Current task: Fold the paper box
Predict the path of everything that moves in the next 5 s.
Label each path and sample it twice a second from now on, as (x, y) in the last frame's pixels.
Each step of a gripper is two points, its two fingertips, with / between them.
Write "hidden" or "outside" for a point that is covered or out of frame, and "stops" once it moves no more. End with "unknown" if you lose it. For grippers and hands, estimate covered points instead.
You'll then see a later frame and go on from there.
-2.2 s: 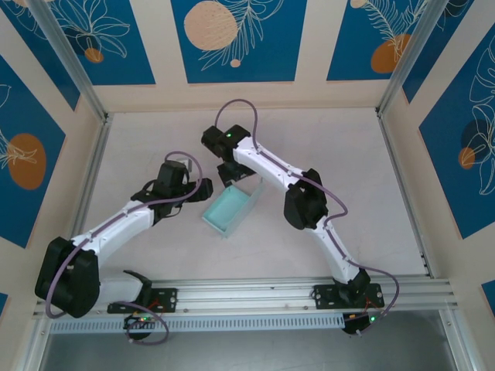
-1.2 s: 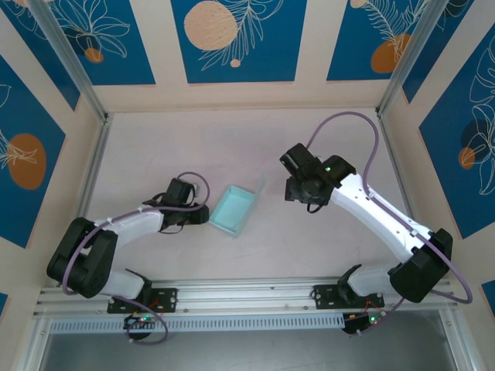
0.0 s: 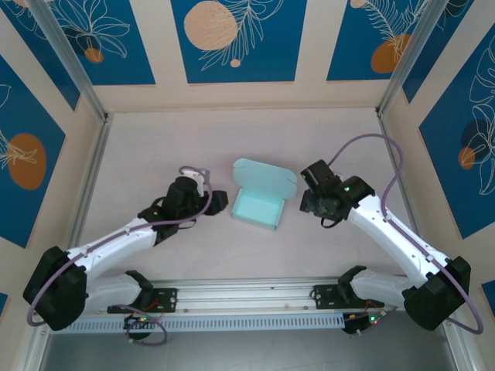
light blue paper box: (262, 192) (262, 192) (260, 190) (256, 187) (253, 185) (253, 185) (253, 183) (255, 177) (257, 171) (258, 181) (257, 183)
robot's left gripper: (216, 197)/(227, 197) (221, 199)/(232, 198) (230, 202)/(240, 200) (215, 204)/(226, 201) (197, 179)/(220, 188) (212, 167)/(227, 177) (221, 170)/(230, 176) (225, 171)/(228, 173) (228, 170)/(228, 170) (232, 178)/(232, 178) (231, 178)/(231, 178)
robot's right gripper: (309, 204)/(329, 209) (285, 210)/(301, 215) (269, 209)/(283, 212) (256, 196)/(271, 197) (270, 178)/(289, 177) (279, 168)/(300, 168) (272, 170)/(288, 170) (270, 167)/(287, 166) (276, 157)/(292, 156) (278, 159)/(289, 156) (273, 164)/(283, 162)

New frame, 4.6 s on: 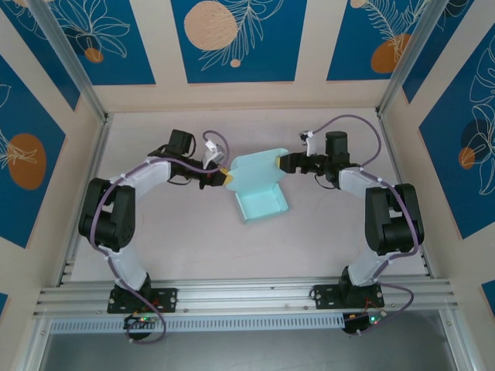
light blue paper box: (258, 184) (257, 183) (255, 182) (251, 177) (246, 178) (246, 180) (248, 178) (250, 179) (248, 178) (255, 166) (257, 169)
robot's left gripper: (231, 178)/(231, 178) (231, 178)/(231, 178) (229, 173)/(229, 173) (228, 169)/(228, 169) (226, 170)/(226, 170) (225, 170)/(225, 170) (225, 168)/(226, 168) (229, 170)/(229, 170) (227, 170)/(227, 170) (229, 169)/(229, 169) (233, 171)/(233, 171)
robot's right gripper: (277, 161)/(288, 158) (273, 165)/(283, 163) (271, 163)/(281, 162) (264, 167)/(272, 166) (257, 173)/(268, 173) (255, 167)/(269, 169) (258, 159)/(277, 166) (258, 160)/(273, 171) (257, 160)/(273, 173) (290, 124)/(310, 140) (261, 126)/(284, 135)

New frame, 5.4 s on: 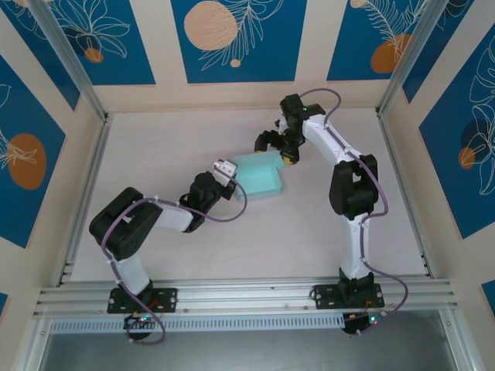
light blue paper box: (257, 175) (254, 178) (251, 181) (247, 183) (245, 184) (243, 185) (241, 189) (239, 196) stops
robot's left gripper: (233, 169)/(234, 169) (233, 169)/(233, 169) (231, 171)/(234, 172) (222, 166)/(243, 176) (202, 166)/(226, 170) (194, 169)/(214, 158) (207, 177)/(222, 167) (213, 192)/(229, 179) (213, 192)/(228, 176) (187, 180)/(206, 180) (192, 197)/(205, 201)
robot's right gripper: (258, 153)/(279, 161) (257, 157)/(275, 167) (257, 161)/(273, 170) (254, 163)/(270, 172) (252, 164)/(269, 172) (250, 165)/(266, 174) (247, 166)/(264, 174) (243, 167)/(260, 176) (240, 169)/(257, 178) (268, 158)/(285, 160) (267, 187)/(279, 183)

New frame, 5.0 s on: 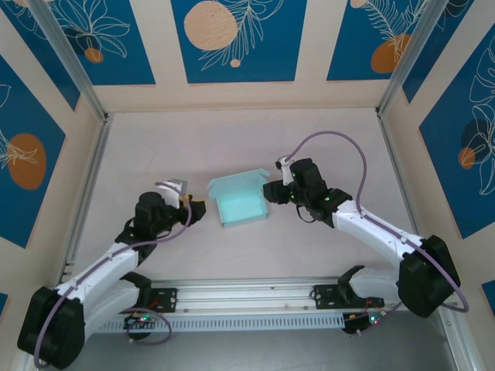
light blue paper box: (241, 197) (241, 197) (243, 199) (244, 201) (242, 195) (239, 183) (234, 175) (232, 175) (230, 175) (231, 175) (236, 174)
robot's left gripper: (192, 197)/(205, 201) (211, 190)/(219, 194) (218, 188)/(221, 189) (218, 193)/(220, 193) (215, 181)/(222, 182) (207, 170)/(219, 173) (197, 164)/(208, 169) (205, 150)/(212, 155) (208, 152)/(213, 156) (211, 156)/(213, 157) (218, 156)/(219, 156)
robot's right gripper: (267, 186)/(279, 183) (261, 179)/(273, 174) (260, 181)/(266, 178) (260, 181)/(263, 180) (261, 177)/(261, 177) (262, 172)/(263, 171) (259, 171)/(260, 170) (258, 169)/(258, 169) (256, 169)/(256, 169) (256, 169)/(256, 169) (262, 158)/(263, 158)

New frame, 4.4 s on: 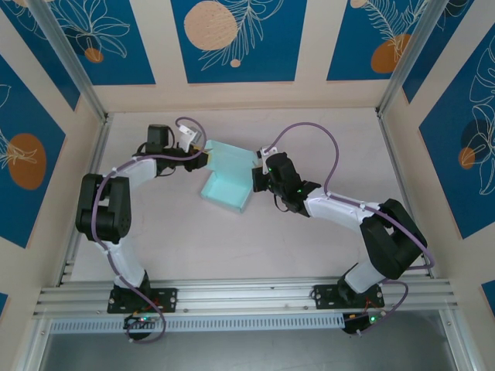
light blue paper box: (230, 175) (235, 174) (240, 173) (241, 177) (240, 184) (239, 189) stops
robot's left gripper: (208, 155)/(212, 157) (216, 156)/(216, 156) (222, 159)/(222, 159) (220, 170)/(220, 170) (219, 179)/(219, 179) (221, 180)/(221, 180) (222, 180)/(222, 180) (223, 182)/(224, 182) stops
robot's right gripper: (256, 169)/(256, 169) (260, 162)/(261, 162) (264, 153)/(265, 153) (263, 170)/(263, 170) (262, 181)/(262, 181) (262, 182)/(263, 182) (263, 183)/(264, 183) stops

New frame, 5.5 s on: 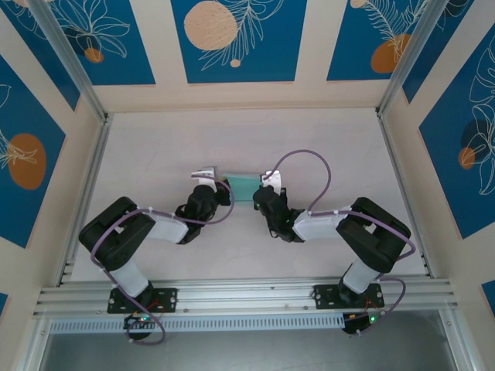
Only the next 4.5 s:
robot's left gripper: (227, 180)/(228, 180) (227, 181)/(228, 181) (227, 184)/(227, 183) (223, 194)/(227, 194) (215, 200)/(233, 203) (198, 211)/(220, 214) (201, 177)/(229, 181) (210, 180)/(236, 188) (211, 183)/(236, 191) (205, 186)/(230, 192)
robot's right gripper: (265, 185)/(265, 185) (265, 185)/(266, 185) (265, 185)/(266, 185) (263, 190)/(263, 190) (260, 194)/(260, 194) (260, 195)/(260, 194) (258, 195)/(258, 195) (254, 199)/(260, 197) (252, 210)/(273, 204) (263, 186)/(276, 186)

